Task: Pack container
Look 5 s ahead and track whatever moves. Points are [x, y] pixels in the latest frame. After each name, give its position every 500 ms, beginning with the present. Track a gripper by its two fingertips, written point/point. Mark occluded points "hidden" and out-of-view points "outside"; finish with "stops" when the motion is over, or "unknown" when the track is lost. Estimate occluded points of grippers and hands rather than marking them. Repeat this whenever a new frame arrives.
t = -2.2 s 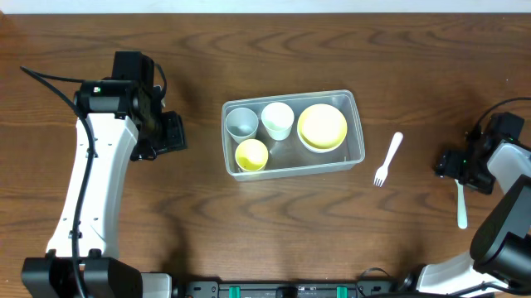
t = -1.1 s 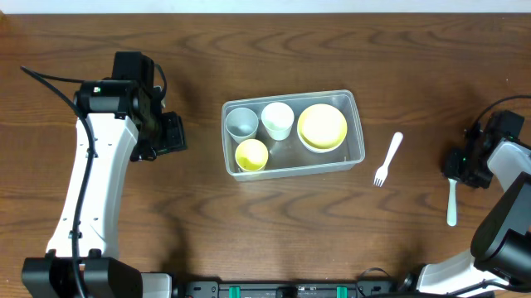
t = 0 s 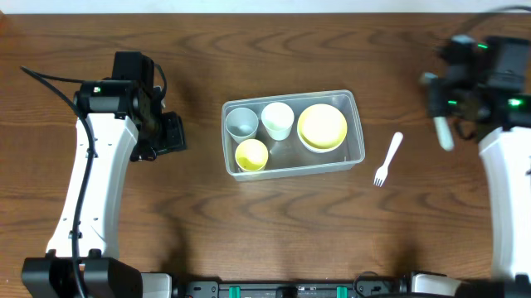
mint green plastic spoon: [437, 112] [335, 129] [316, 147] [308, 159] stops
robot's right gripper: [413, 87]/[426, 83] [300, 128]/[305, 116] [294, 145]/[299, 131] [293, 144]/[300, 127] [290, 136]/[300, 121] [386, 89]/[416, 104] [380, 137]/[408, 160] [378, 148]/[403, 169] [384, 152]/[402, 167] [390, 158]/[396, 163] [392, 159]/[395, 162]

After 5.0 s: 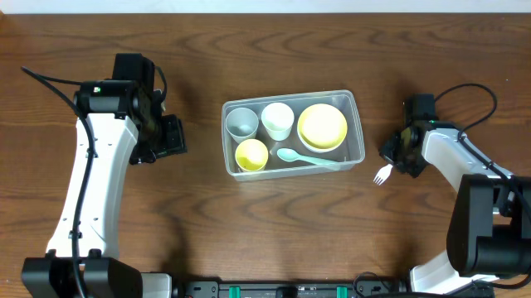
white plastic fork: [394, 162] [403, 126] [340, 110] [321, 132] [318, 161] [317, 167] stops
robot's left gripper: [155, 156]/[181, 149] [155, 156]/[181, 149] [155, 156]/[181, 149] [155, 156]/[181, 149] [155, 156]/[181, 149] [170, 123]/[214, 120] [164, 123]/[209, 119] [141, 161]/[191, 158] [136, 191]/[185, 187] stops
robot's right gripper: [392, 159]/[395, 162] [398, 139]/[401, 140] [335, 101]/[337, 99] [312, 141]/[313, 139] [308, 147]/[314, 132] [343, 70]/[388, 55] [378, 71]/[424, 69] [403, 112]/[453, 121] [402, 158]/[449, 169] [401, 168]/[448, 179] [405, 168]/[453, 175]

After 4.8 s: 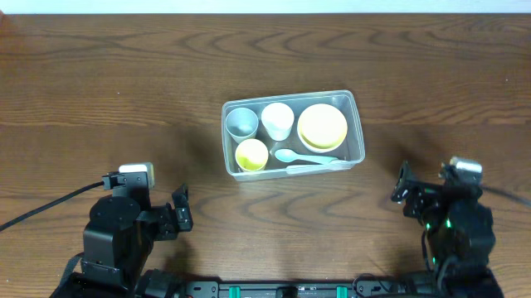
robot's left gripper: [136, 191]/[185, 187] [136, 191]/[185, 187] [136, 191]/[185, 187] [136, 191]/[185, 187] [136, 191]/[185, 187] [122, 208]/[170, 197] [129, 178]/[172, 168] [132, 173]/[175, 165] stops
robot's right gripper: [405, 162]/[452, 172] [402, 159]/[451, 160] [388, 162]/[436, 160] [378, 168]/[423, 163] stops

